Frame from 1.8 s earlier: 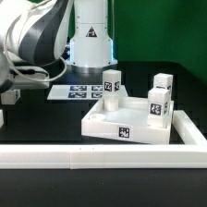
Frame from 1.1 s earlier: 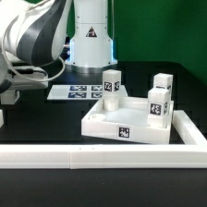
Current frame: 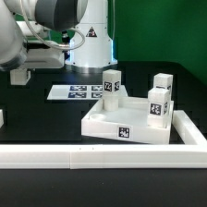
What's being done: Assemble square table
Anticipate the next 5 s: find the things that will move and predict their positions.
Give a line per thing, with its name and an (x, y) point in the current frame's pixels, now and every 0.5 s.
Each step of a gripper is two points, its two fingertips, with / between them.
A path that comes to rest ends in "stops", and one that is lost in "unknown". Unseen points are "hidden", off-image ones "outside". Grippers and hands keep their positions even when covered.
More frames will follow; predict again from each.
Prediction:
white table leg: (21, 76) (20, 74) (27, 69) (28, 70) (39, 73) (43, 74) (59, 74) (76, 76) (85, 77) (98, 83) (97, 86)
gripper: (15, 69)/(28, 68) (15, 70)/(28, 70) (22, 67)/(36, 66) (17, 70)/(32, 69) (37, 71)/(51, 70) (36, 74)/(51, 74) (49, 73)/(65, 72) (68, 76)/(84, 76) (77, 78)/(93, 78) (91, 85)/(107, 85) (87, 86)/(103, 86)

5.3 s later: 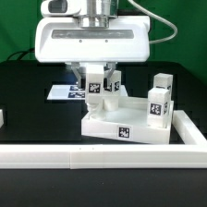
white table leg: (94, 87) (97, 94) (99, 94) (101, 94) (102, 98) (99, 100) (95, 101) (92, 101) (91, 102) stops
white square tabletop: (129, 119) (129, 119) (129, 119) (129, 119) (128, 119) (125, 120) (121, 120) (119, 120) stops
white table leg: (112, 85) (111, 85) (109, 85) (107, 85) (108, 85) (105, 85) (100, 86) stops
white table leg: (163, 90) (162, 90) (160, 89) (158, 89) (159, 89) (156, 89) (152, 90) stops
white table leg: (158, 108) (158, 108) (159, 107) (160, 107) (159, 107) (156, 107) (152, 108) (150, 108) stops
gripper: (85, 88)/(101, 88) (88, 95)/(103, 95) (87, 95)/(103, 95) (90, 94)/(106, 94) (92, 99)/(108, 99) (89, 101)/(104, 102) (84, 102)/(99, 103) (76, 101)/(106, 104) (74, 101)/(108, 104) (72, 94)/(107, 95) (68, 94)/(104, 95)

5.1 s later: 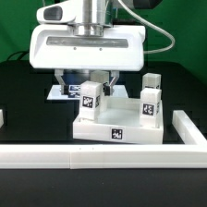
white table leg: (90, 102) (90, 102) (90, 102) (90, 102) (90, 102) (90, 102) (91, 103) (95, 103) (99, 104) (102, 104) (102, 104)
white square tabletop: (119, 120) (119, 120) (119, 120) (120, 120) (120, 120) (120, 120) (122, 121) (126, 122) (129, 122) stops
white table leg: (100, 86) (100, 86) (100, 86) (100, 86) (100, 86) (100, 86) (102, 86) (106, 87) stops
white table leg: (151, 90) (151, 90) (151, 90) (151, 90) (151, 90) (152, 90) (154, 90) (159, 91) stops
white table leg: (150, 108) (150, 108) (150, 108) (151, 108) (151, 108) (151, 108) (153, 109) (158, 111) (161, 110) (163, 109) (163, 109)
gripper: (68, 94)/(104, 95) (80, 96)/(115, 94) (73, 99)/(110, 96) (72, 95)/(107, 93) (79, 94)/(100, 93) (81, 94)/(97, 94) (83, 94)/(99, 95) (91, 95)/(104, 97) (97, 95)/(109, 98) (88, 96)/(114, 101) (82, 98)/(116, 100)

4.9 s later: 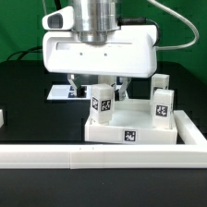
white table leg: (102, 104) (102, 104) (102, 104) (100, 105) (98, 105) (98, 105) (104, 105) (107, 106) stops
white table leg: (107, 88) (107, 88) (107, 88) (106, 88) (104, 88) (102, 88) (99, 89) (96, 89) stops
white table leg: (159, 91) (159, 91) (159, 91) (158, 91) (157, 91) (155, 90) (150, 88) (145, 87) stops
white table leg: (163, 109) (163, 109) (163, 109) (162, 109) (160, 110) (161, 109) (165, 106) (166, 103) stops
gripper: (83, 97)/(116, 100) (81, 100)/(117, 99) (80, 100)/(113, 97) (87, 100)/(107, 98) (84, 100)/(99, 99) (89, 99)/(105, 100) (98, 99)/(111, 102) (103, 99)/(114, 103) (96, 98)/(125, 103) (89, 100)/(125, 101) (88, 100)/(123, 98)

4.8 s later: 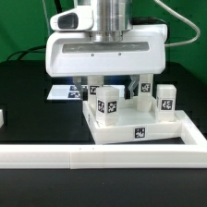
white table leg: (107, 106) (107, 106) (107, 106) (105, 106) (105, 106) (110, 107) (115, 107) (117, 108) stops
white square tabletop: (129, 119) (129, 119) (129, 119) (128, 120) (125, 119) (120, 118) (117, 117) stops
white table leg: (96, 89) (96, 89) (96, 89) (95, 89) (92, 90) (85, 91) (78, 93) stops
white table leg: (145, 87) (145, 87) (145, 87) (145, 87) (140, 87) (129, 85) (118, 84) (116, 84) stops
white table leg: (166, 103) (166, 103) (166, 103) (164, 104) (162, 103) (160, 99) (156, 96) stops
gripper: (88, 100)/(124, 99) (87, 100)/(122, 97) (93, 100)/(115, 97) (96, 99)/(112, 98) (94, 100)/(110, 100) (101, 99)/(114, 101) (111, 99)/(118, 102) (108, 98)/(123, 104) (104, 99)/(134, 103) (102, 100)/(138, 100) (102, 101)/(138, 99)

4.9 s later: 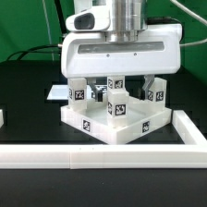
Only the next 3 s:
white table leg: (118, 108) (119, 108) (121, 108) (124, 107) (127, 107) (125, 107) (124, 106)
white square tabletop: (116, 118) (117, 118) (118, 118) (120, 117) (123, 117) stops
white table leg: (77, 93) (78, 94) (79, 94) (81, 94) (84, 94) (84, 93) (84, 92)
white table leg: (116, 84) (116, 84) (116, 84) (118, 83) (119, 83) (122, 83) (122, 82)
white table leg: (156, 95) (156, 95) (157, 95) (159, 94) (161, 94) stops
gripper: (102, 101)/(138, 99) (104, 101)/(132, 98) (111, 100)/(126, 99) (112, 100)/(128, 100) (121, 99)/(134, 101) (123, 98)/(131, 101) (121, 98)/(131, 101)

